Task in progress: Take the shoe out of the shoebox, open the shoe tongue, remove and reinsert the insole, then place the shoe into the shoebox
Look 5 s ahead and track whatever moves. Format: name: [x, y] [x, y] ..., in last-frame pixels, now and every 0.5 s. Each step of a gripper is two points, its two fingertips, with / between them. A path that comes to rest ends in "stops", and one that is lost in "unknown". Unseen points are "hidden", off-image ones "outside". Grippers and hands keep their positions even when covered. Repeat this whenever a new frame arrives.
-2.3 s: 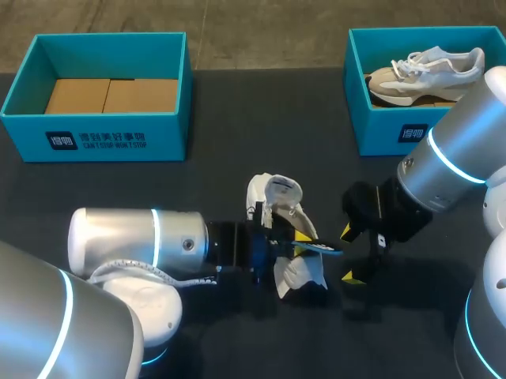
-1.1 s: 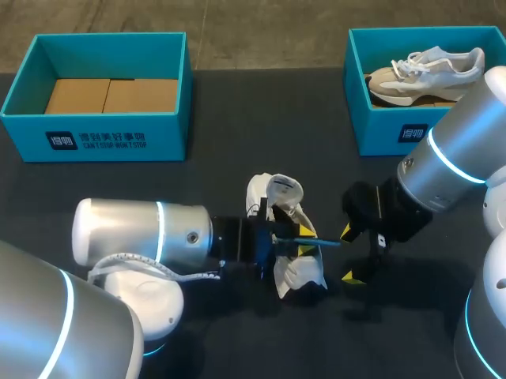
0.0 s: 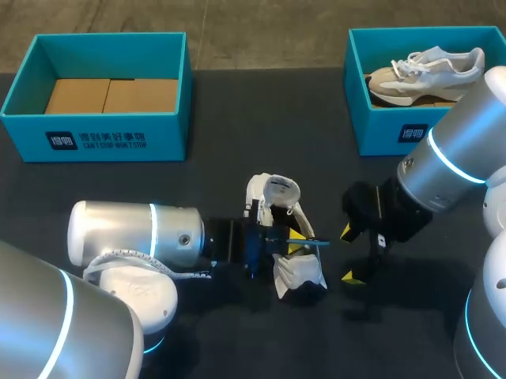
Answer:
robot's left gripper: [303, 240]/[303, 242] [307, 235]/[306, 244] [312, 242]/[311, 246] [307, 244]/[307, 246] [305, 242]/[305, 244] [315, 237]/[312, 255] [312, 240]/[311, 253] [310, 245]/[309, 253] [302, 248]/[302, 251] [305, 243]/[304, 252] [300, 245]/[299, 254]

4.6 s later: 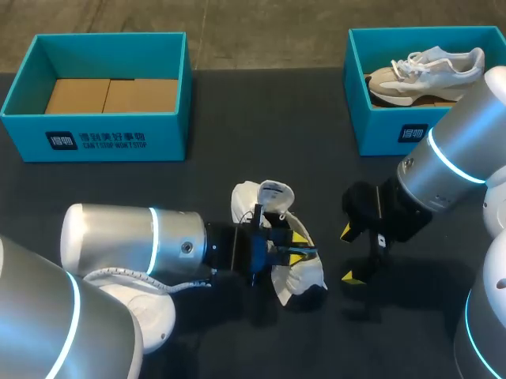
robot's left gripper: [305, 243]/[304, 253] [300, 250]/[300, 253] [294, 249]/[293, 251] [299, 240]/[296, 259] [290, 236]/[285, 256] [280, 232]/[276, 243] [281, 243]/[281, 244] [284, 244]/[284, 244] [278, 240]/[277, 241] [282, 244]/[281, 244] [285, 251]/[284, 251]
robot's right gripper: [347, 281]/[346, 243] [347, 281]/[346, 243] [347, 281]/[346, 243] [347, 281]/[346, 243] [347, 281]/[346, 243] [349, 281]/[346, 243] [383, 263]/[375, 225] [412, 252]/[396, 215] [422, 248]/[406, 211] [447, 246]/[426, 209] [447, 247]/[426, 209]

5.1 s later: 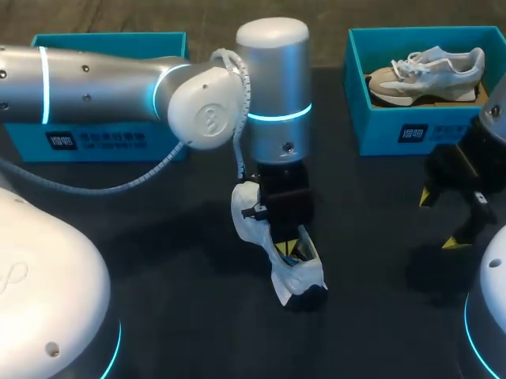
robot's left gripper: [285, 251]/[285, 252] [287, 255]/[286, 256] [287, 265]/[287, 265] [290, 271]/[289, 271] [294, 263]/[293, 263] [282, 267]/[281, 268] [289, 274]/[288, 274] [294, 261]/[294, 261] [294, 271]/[293, 271] [295, 274]/[294, 274] [290, 261]/[289, 262]

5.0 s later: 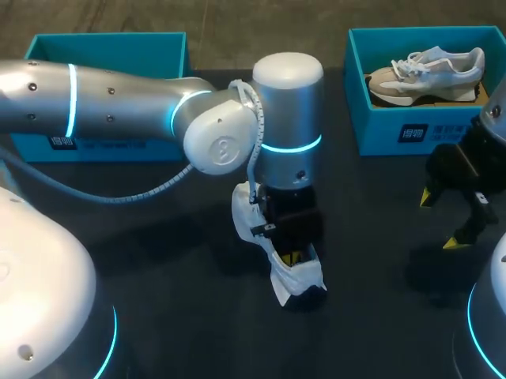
robot's left gripper: [290, 261]/[289, 262] [284, 273]/[283, 273] [292, 273]/[292, 273] [293, 261]/[293, 261] [289, 269]/[289, 269] [295, 256]/[295, 256] [285, 242]/[284, 242] [296, 238]/[278, 246] [301, 227]/[263, 244] [296, 214]/[258, 231] [288, 190]/[251, 209]

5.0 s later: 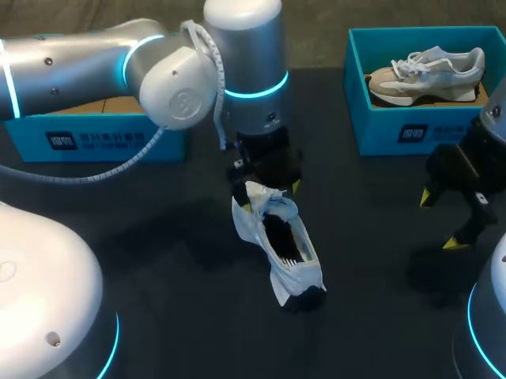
robot's left gripper: [288, 190]/[251, 209] [274, 170]/[247, 184] [277, 184]/[260, 192] [286, 214]/[273, 220] [289, 221]/[274, 227] [294, 217]/[272, 227] [296, 213]/[254, 230] [305, 227]/[270, 254] [297, 227]/[284, 262] [298, 253]/[310, 289] [292, 258]/[304, 292]

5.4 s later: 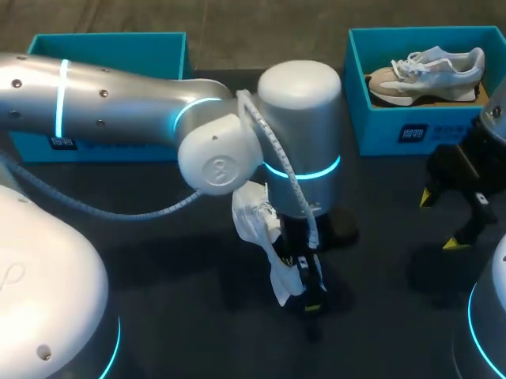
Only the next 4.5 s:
white sneaker: [281, 242] [281, 242] [281, 244] [276, 221] [264, 189] [224, 133] [184, 117] [144, 101] [113, 85] [70, 61]
black and blue insole: [282, 242] [282, 242] [283, 245] [277, 222] [264, 190] [232, 134] hidden hidden hidden hidden
robot's left gripper: [299, 269]/[312, 306] [300, 283]/[311, 311] [305, 291]/[310, 303] [305, 289]/[307, 295] [276, 241]/[276, 246] [224, 168]/[223, 173] [162, 127]/[161, 131] [139, 128]/[137, 132] [125, 117]/[124, 121] [61, 84]/[61, 87]

